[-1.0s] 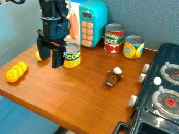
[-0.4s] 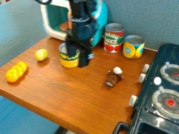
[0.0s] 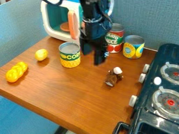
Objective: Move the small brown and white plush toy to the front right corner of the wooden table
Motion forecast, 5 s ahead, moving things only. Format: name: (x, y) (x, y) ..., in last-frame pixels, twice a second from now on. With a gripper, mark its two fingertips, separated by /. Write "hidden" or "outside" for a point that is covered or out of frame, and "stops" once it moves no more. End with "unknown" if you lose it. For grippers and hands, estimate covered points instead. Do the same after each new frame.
small brown and white plush toy: (114, 77) (114, 77) (114, 77) (114, 77) (114, 78) (110, 79) (107, 95) (105, 111) (104, 114) stops
black robot gripper: (87, 54)/(99, 64) (102, 60)/(114, 70) (109, 69)/(122, 78) (107, 77)/(119, 85) (110, 79)/(117, 85) (105, 79)/(113, 85) (102, 96)/(111, 103) (99, 112)/(108, 120) (90, 98)/(101, 107) (79, 77)/(93, 87) (73, 64)/(88, 74)

